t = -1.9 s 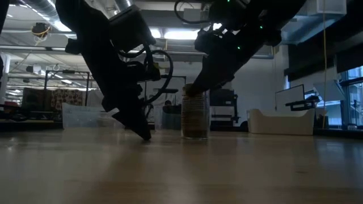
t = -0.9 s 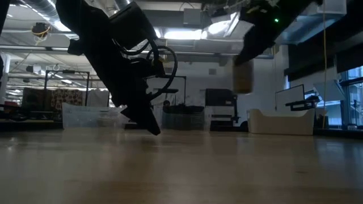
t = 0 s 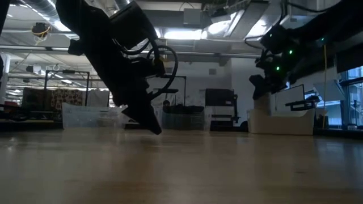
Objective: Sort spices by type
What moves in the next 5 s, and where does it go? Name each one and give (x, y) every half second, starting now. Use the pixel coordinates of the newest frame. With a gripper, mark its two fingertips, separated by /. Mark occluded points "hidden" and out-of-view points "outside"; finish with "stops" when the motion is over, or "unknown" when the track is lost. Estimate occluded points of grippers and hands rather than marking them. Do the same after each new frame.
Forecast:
tall spice jar with brown lid: (262, 108) (261, 112) (260, 116) stops
robot's left gripper: (156, 128)/(159, 133) (157, 128)/(160, 132) (156, 128)/(160, 132) (156, 128)/(160, 132) (156, 129)/(161, 131) (156, 128)/(162, 130) (166, 121)/(173, 121) (170, 118)/(178, 116) stops
robot's right gripper: (257, 98)/(268, 96) (253, 108)/(265, 106) (256, 98)/(269, 95) (278, 82)/(282, 83) (289, 65)/(288, 72) (346, 60)/(335, 75) outside outside outside outside outside

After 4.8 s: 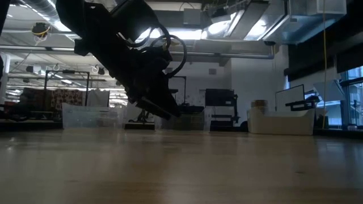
tall spice jar with brown lid: hidden hidden (340, 74) (302, 72) (287, 81) (283, 99) (281, 111) (281, 115) stops
robot's left gripper: (170, 118)/(179, 116) (170, 118)/(178, 116) (168, 120)/(177, 117) (159, 116)/(163, 115) (134, 125)/(134, 126) (128, 130)/(126, 132) (127, 130)/(127, 132) (128, 130)/(127, 131) (130, 129)/(128, 130) (130, 129)/(130, 129) (172, 77)/(166, 72)
robot's right gripper: outside outside (353, 44)/(349, 50) (300, 59)/(305, 57) (284, 71)/(292, 69) (280, 87)/(290, 86) (277, 106)/(287, 105) (276, 107)/(287, 105) (279, 108)/(292, 103) (273, 82)/(287, 80) (238, 50)/(246, 60)

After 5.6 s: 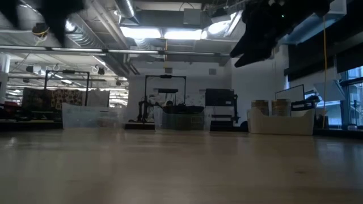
robot's left gripper: (70, 47)/(29, 30) outside outside outside outside outside outside outside outside (32, 48)/(5, 37) (133, 82)/(134, 75)
robot's right gripper: (232, 54)/(237, 65) (225, 53)/(232, 65) (217, 64)/(226, 76) (215, 64)/(224, 77) (214, 64)/(224, 76) (214, 64)/(224, 76) (214, 64)/(224, 76) (214, 64)/(224, 76) (214, 64)/(224, 76) (216, 66)/(224, 77) (228, 81)/(231, 85)

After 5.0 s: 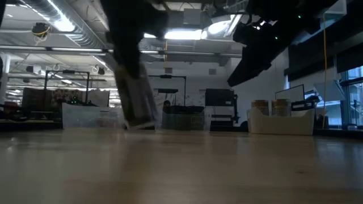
tall spice jar with brown lid: (135, 96) (149, 105) (155, 108) (155, 108) (157, 108) (160, 108) (163, 107) (181, 97) (226, 75) (255, 92) (269, 104)
robot's left gripper: (133, 82)/(134, 75) (155, 95)/(158, 89) (147, 78)/(144, 70) (121, 90)/(115, 87) (136, 101)/(137, 100) (146, 93)/(147, 91) stops
robot's right gripper: (228, 81)/(231, 85) (230, 83)/(231, 84) (227, 78)/(227, 82) (188, 54)/(184, 70) (155, 64)/(157, 78) (150, 77)/(153, 88) (152, 85)/(154, 91) (168, 78)/(172, 80) (215, 62)/(221, 59) (252, 80)/(262, 76) (259, 92)/(270, 89)

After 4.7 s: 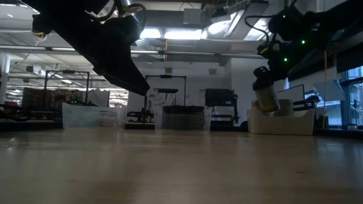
tall spice jar with brown lid: (266, 98) (270, 107) (270, 115) stops
robot's left gripper: (145, 94)/(148, 89) (146, 93)/(148, 89) (146, 93)/(149, 89) (144, 90)/(145, 86) (158, 47)/(155, 36) (139, 8)/outside outside outside outside outside outside
robot's right gripper: (257, 88)/(267, 84) (261, 97)/(273, 95) (260, 107)/(273, 105) (256, 96)/(271, 94) (244, 70)/(253, 71) (229, 59)/(233, 67) (221, 36)/(221, 56) (213, 43)/(215, 66) (211, 36)/(213, 62) stops

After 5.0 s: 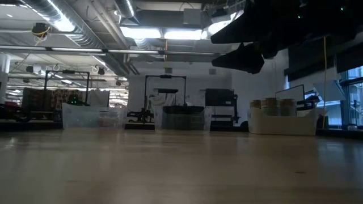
small jar of tan spice: hidden hidden (81, 67) (97, 84) (94, 102) (91, 117) stops
robot's left gripper: outside outside (94, 60)/(95, 62) (101, 77)/(105, 80) (95, 96)/(101, 99) (91, 112)/(96, 116) (91, 111)/(99, 117) (103, 92)/(112, 97) (137, 73)/(144, 74) (146, 82)/(152, 77) (152, 80)/(155, 69)
robot's right gripper: (211, 38)/(213, 62) (211, 41)/(212, 60) (210, 50)/(211, 58) (214, 87)/(216, 83) (216, 95)/(218, 89) (217, 95)/(218, 89) (217, 96)/(219, 90) (218, 97)/(219, 90) (233, 84)/(228, 84) (310, 41)/(292, 56) outside

